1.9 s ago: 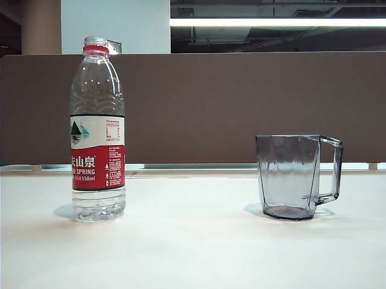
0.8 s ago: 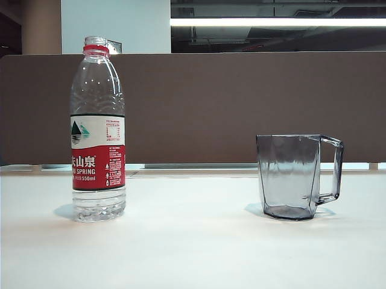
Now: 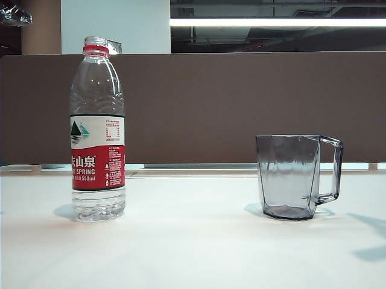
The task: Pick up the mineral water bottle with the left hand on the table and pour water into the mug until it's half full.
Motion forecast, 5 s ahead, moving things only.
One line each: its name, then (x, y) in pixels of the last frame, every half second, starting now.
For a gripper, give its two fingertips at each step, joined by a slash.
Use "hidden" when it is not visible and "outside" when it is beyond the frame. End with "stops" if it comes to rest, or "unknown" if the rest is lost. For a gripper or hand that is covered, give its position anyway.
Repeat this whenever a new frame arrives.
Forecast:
clear water bottle with red label: (98, 134) (98, 134) (98, 134) (98, 134) (98, 134) (98, 134) (98, 134) (98, 134) (98, 134) (100, 134) (112, 127)
robot's left gripper: (23, 19)/(27, 17) (23, 41)/(54, 24) (41, 90)/(81, 71) (76, 107)/(111, 93) (66, 135)/(102, 123) (84, 125)/(120, 112) (98, 131)/(132, 119) (102, 150)/(136, 139) (104, 148)/(138, 139) (110, 147)/(131, 141) (112, 146)/(132, 140)

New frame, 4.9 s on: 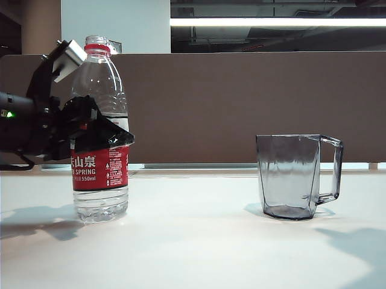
clear water bottle with red label: (100, 134) (154, 103) (201, 105) (224, 124) (218, 129) (216, 131) (216, 129) (216, 128) (215, 127) stops
robot's left gripper: (110, 147)/(131, 141) (169, 126)/(189, 119) (199, 111)/(219, 105) (224, 136)/(244, 142) (218, 138)/(235, 150) (213, 137)/(225, 157) (214, 131)/(223, 153) (214, 125)/(218, 150) (211, 121)/(214, 147) (211, 121)/(210, 147) (211, 121)/(209, 147)
robot's right gripper: outside outside outside outside outside outside outside outside (361, 8)/(361, 8) (368, 24)/(368, 24) (368, 25)/(368, 25)

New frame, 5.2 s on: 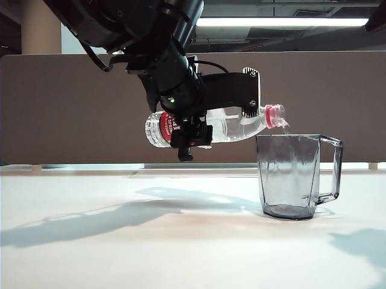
clear water bottle with red label: (212, 125) (211, 125) (210, 125) (210, 126) (208, 126) (208, 126) (208, 125) (209, 123) (212, 112) (194, 97) (152, 104)
robot's left gripper: (210, 119)/(208, 146) (209, 119)/(207, 145) (209, 118)/(206, 145) (208, 118)/(205, 145) (207, 118)/(203, 145) (207, 118)/(203, 145) (207, 117)/(203, 144) (207, 116)/(203, 143) (206, 113)/(204, 140) (192, 99)/(205, 117) (154, 118)/(173, 117)

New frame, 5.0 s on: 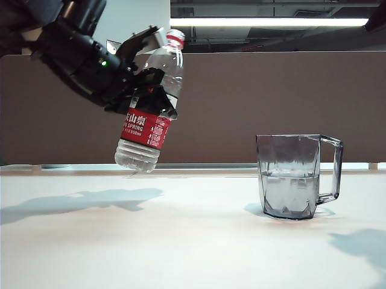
clear water bottle with red label: (153, 104) (131, 116) (119, 122) (127, 123) (126, 132) stops
robot's left gripper: (155, 118)/(174, 117) (137, 129)/(158, 125) (121, 135)/(144, 133) (132, 137)/(154, 134) (127, 142)/(162, 138) (114, 133)/(151, 125) (88, 127)/(127, 117) (70, 78)/(72, 77) (29, 54)/(32, 53) outside outside

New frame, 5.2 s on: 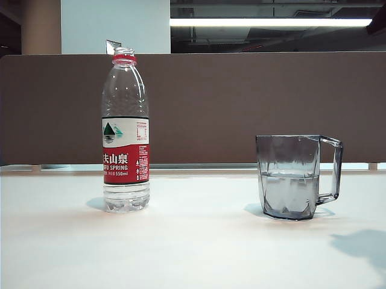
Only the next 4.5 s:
robot's right gripper: (370, 29)/(370, 29) (370, 29)/(370, 29) (370, 29)/(370, 29) (371, 29)/(371, 29) (371, 29)/(371, 29) (370, 29)/(370, 29) outside outside outside outside

